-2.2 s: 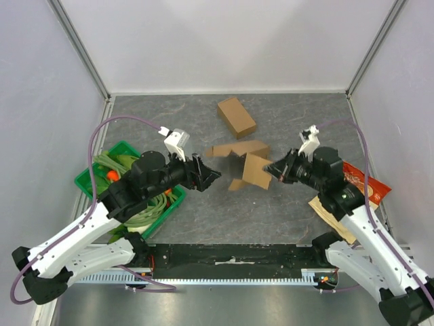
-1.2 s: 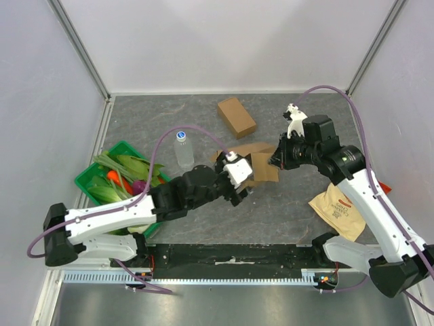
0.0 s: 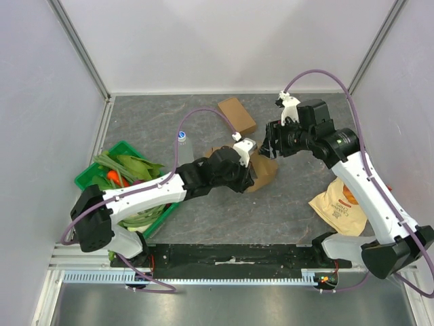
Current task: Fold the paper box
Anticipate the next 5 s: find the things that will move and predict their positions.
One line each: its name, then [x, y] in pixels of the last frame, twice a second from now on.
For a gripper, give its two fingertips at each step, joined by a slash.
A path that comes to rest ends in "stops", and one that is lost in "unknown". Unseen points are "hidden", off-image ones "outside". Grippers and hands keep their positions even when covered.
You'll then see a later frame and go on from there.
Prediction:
unfolded brown cardboard box: [245, 166] [234, 148] [231, 155] [235, 161] [231, 193] [248, 193] [247, 194] [245, 194] [245, 197] [246, 202] [244, 199]
robot's left gripper: [253, 182]/[253, 182] [245, 137]/[245, 137] [241, 144]/[241, 144] [236, 154]/[236, 146] [208, 158]/[216, 159] [213, 166]/[216, 166] [219, 166]/[226, 167] [226, 158]/[226, 158] [234, 176]/[234, 176] [237, 150]/[239, 150] [251, 161]/[251, 161]
robot's right gripper: [260, 151]/[274, 147] [274, 155]/[295, 140] [256, 161]/[267, 141] [250, 147]/[250, 147] [251, 176]/[251, 176] [265, 173]/[265, 173] [259, 173]/[259, 173] [259, 174]/[259, 174] [260, 178]/[260, 178] stops

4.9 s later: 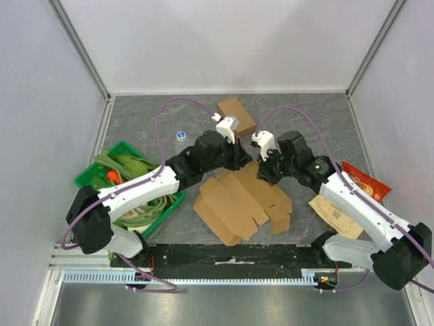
unfolded brown cardboard box: [243, 199] [247, 198] [247, 200] [261, 193] [268, 180] [270, 172] [273, 171] [268, 175] [265, 179] stops
robot's left gripper: [251, 158]/[251, 158] [233, 161]/[245, 167] [241, 161]/[250, 170] [246, 158]/[246, 158] [241, 153]/[241, 153] [239, 157]/[239, 157] [244, 157]/[244, 157] [236, 157]/[243, 161] [211, 160]/[225, 164] [211, 163]/[225, 169] [224, 167]/[224, 167]
robot's right gripper: [257, 176]/[257, 176] [259, 177]/[259, 177] [259, 177]/[259, 177] [260, 173]/[276, 166] [263, 138]/[286, 145] [268, 129]/[275, 145] [259, 130]/[266, 140] [263, 147]/[263, 147] [264, 153]/[264, 153] stops

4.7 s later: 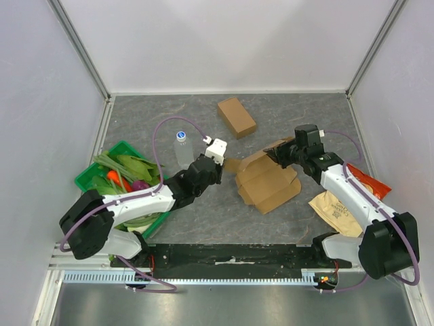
unfolded brown cardboard box: [267, 177] [270, 181] [274, 186] [270, 183] [265, 178] [263, 176] [266, 179] [263, 181] [263, 182] stops
robot's left gripper: [219, 163]/[223, 165] [225, 172]/[225, 172] [232, 181]/[232, 181] [231, 180]/[231, 180] [223, 170]/[223, 170] [238, 178]/[238, 178] [238, 177]/[246, 182] [221, 177]/[228, 181] [222, 185]/[230, 190] [235, 176]/[243, 181] [233, 175]/[240, 178]
robot's right gripper: [266, 151]/[266, 151] [263, 157]/[263, 157] [268, 163]/[268, 163] [269, 163]/[269, 163] [260, 155]/[260, 155] [254, 154]/[254, 154] [256, 158]/[256, 158] [255, 160]/[255, 160] stops

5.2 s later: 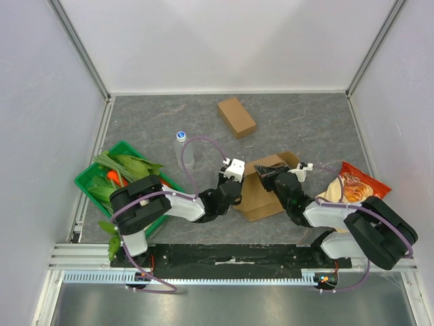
unfolded brown cardboard box: [265, 186] [265, 188] [263, 188] [259, 184] [248, 194] [246, 196] [245, 195] [245, 194] [246, 187] [247, 178] [247, 176]
robot's left gripper: [231, 175]/[239, 178] [229, 174]/[234, 175] [232, 171]/[232, 171] [225, 172]/[225, 172] [218, 175]/[218, 175] [217, 176]/[217, 176] [216, 176]/[216, 176] [217, 177]/[217, 177] [215, 168]/[215, 168] [214, 162]/[214, 162] [213, 160]/[213, 160]
robot's right gripper: [256, 166]/[256, 166] [255, 168]/[255, 168] [253, 170]/[253, 170] [253, 167]/[258, 180] [271, 150]/[294, 151] [257, 175]/[273, 174] [259, 176]/[259, 176] [264, 168]/[272, 173] [271, 170]/[279, 170] [278, 164]/[279, 164] [266, 156]/[270, 157]

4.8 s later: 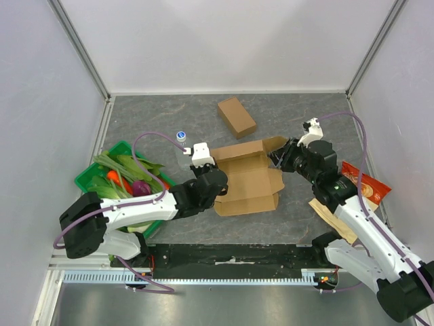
unfolded brown cardboard box: [247, 177] [246, 175] [246, 175] [245, 175] [244, 176] [243, 177] [242, 177] [241, 182] [240, 187] [241, 190] [242, 191]
robot's left gripper: [214, 161]/[214, 161] [213, 158]/[213, 158] [213, 158]/[213, 158] [211, 159]/[211, 159] [211, 160]/[211, 160] [211, 160]/[211, 160] [210, 158]/[210, 158] [209, 158]/[209, 158] [213, 163]/[213, 163] [217, 169]/[217, 169] [216, 170]/[216, 170]
robot's right gripper: [268, 154]/[272, 154] [264, 159]/[274, 160] [276, 156]/[277, 156] [264, 158]/[266, 158] [260, 161]/[263, 161] [256, 170]/[269, 167] [280, 142]/[295, 133] [269, 149]/[269, 149] [267, 165]/[267, 165] [264, 175]/[268, 175] [262, 178]/[276, 174]

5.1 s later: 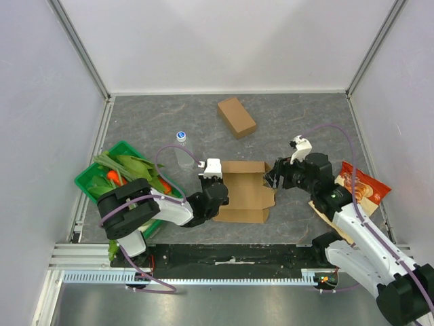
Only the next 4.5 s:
robot's right gripper: [264, 175]/[278, 172] [284, 171]/[294, 171] [266, 179]/[276, 176] [262, 185]/[272, 181] [257, 179]/[266, 176] [257, 176]/[265, 174] [261, 173]/[264, 172] [265, 172]/[265, 172] [260, 177]/[279, 178] [260, 171]/[279, 170]

